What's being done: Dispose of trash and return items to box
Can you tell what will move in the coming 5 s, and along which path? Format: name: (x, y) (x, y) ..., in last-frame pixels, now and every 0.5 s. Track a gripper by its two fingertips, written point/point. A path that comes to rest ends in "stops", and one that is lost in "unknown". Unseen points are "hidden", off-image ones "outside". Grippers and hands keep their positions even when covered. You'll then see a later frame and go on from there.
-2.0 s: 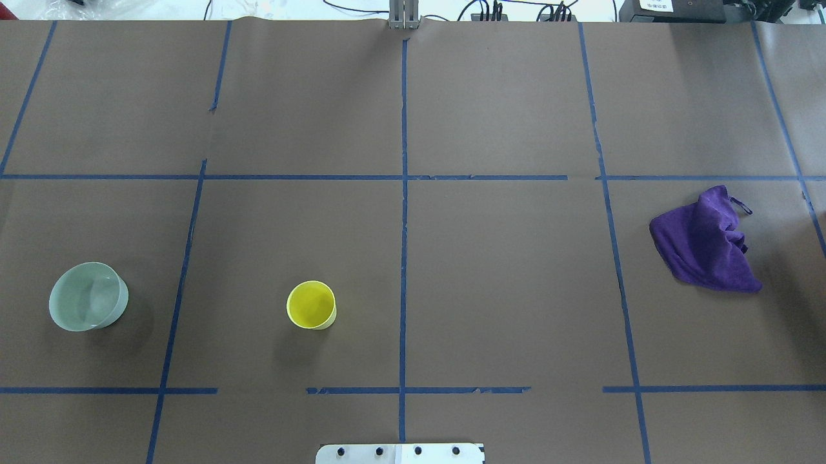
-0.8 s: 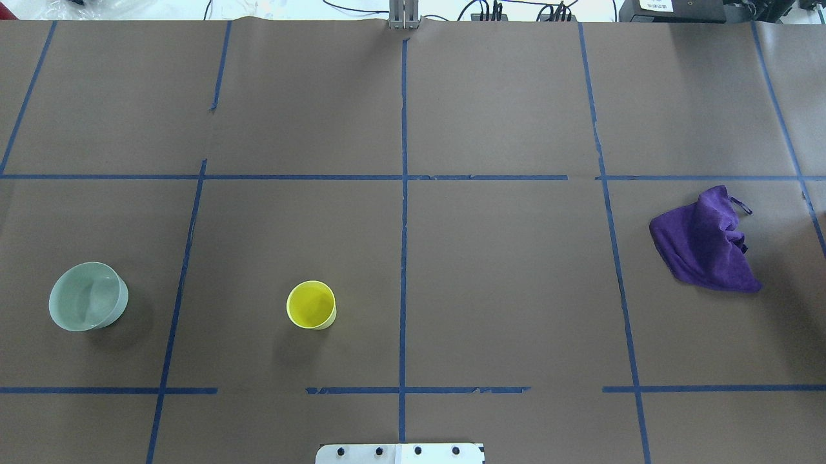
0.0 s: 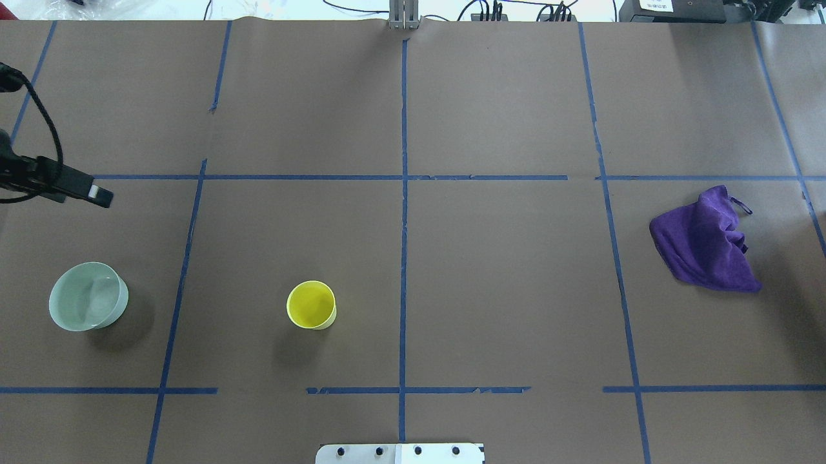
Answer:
yellow cup: (311, 305) (311, 305) (311, 305) (311, 305) (311, 305) (311, 303) (279, 268) (228, 215) (76, 162) hidden hidden
robot's left gripper: (67, 196)/(109, 202) (192, 276)/(239, 271) (256, 300)/(311, 295) (261, 307)/(316, 303) (261, 307)/(313, 304) (277, 307)/(309, 305) (294, 293)/(297, 292) (212, 223)/(215, 223) (63, 164)/(65, 165) outside outside

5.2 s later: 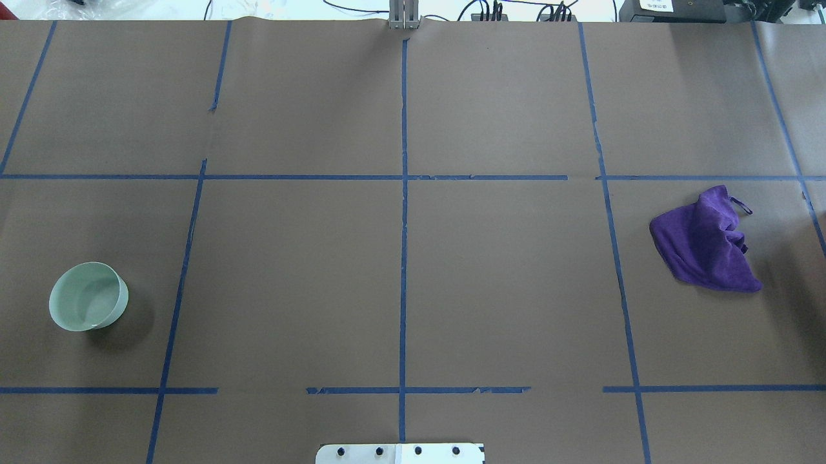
purple cloth: (705, 241) (705, 241) (705, 241) (705, 241) (705, 241) (705, 241) (705, 241) (705, 241) (703, 242) (744, 235) hidden
robot's left gripper: outside outside outside outside outside outside outside outside outside outside outside/(28, 205)
robot's right gripper: outside outside outside outside (807, 162)/outside (725, 194)/(764, 198) (697, 209)/(736, 222) (704, 227)/(743, 241) (713, 234)/(719, 236) (774, 206)/(776, 207) outside

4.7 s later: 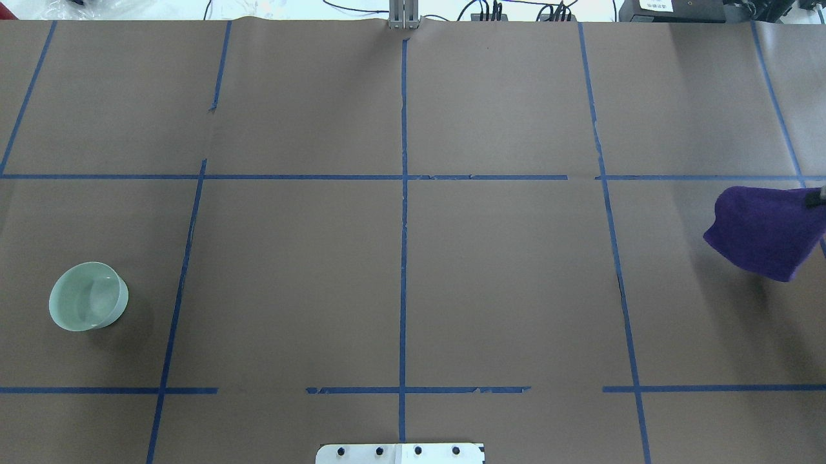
robot's left gripper: outside outside/(38, 208) (10, 209)/(51, 213) (25, 235)/(67, 238) (39, 267)/(84, 268) (35, 281)/(82, 283) (46, 291)/(81, 293) (68, 298)/(70, 298) (53, 283)/(54, 283) outside outside
robot's right gripper: (814, 202)/(815, 203) outside outside outside outside outside outside outside outside (824, 154)/outside (823, 155)/outside

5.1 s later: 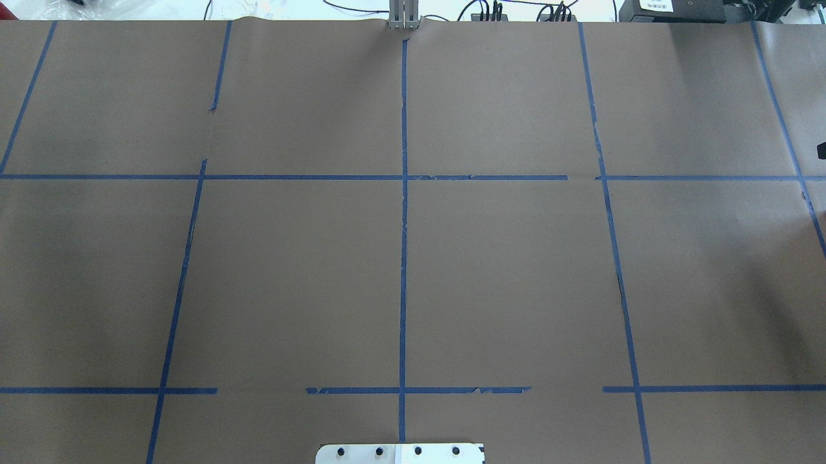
robot's right gripper: (823, 155)/outside (823, 155)/outside (823, 155)/outside (825, 155)/outside outside outside outside outside stops

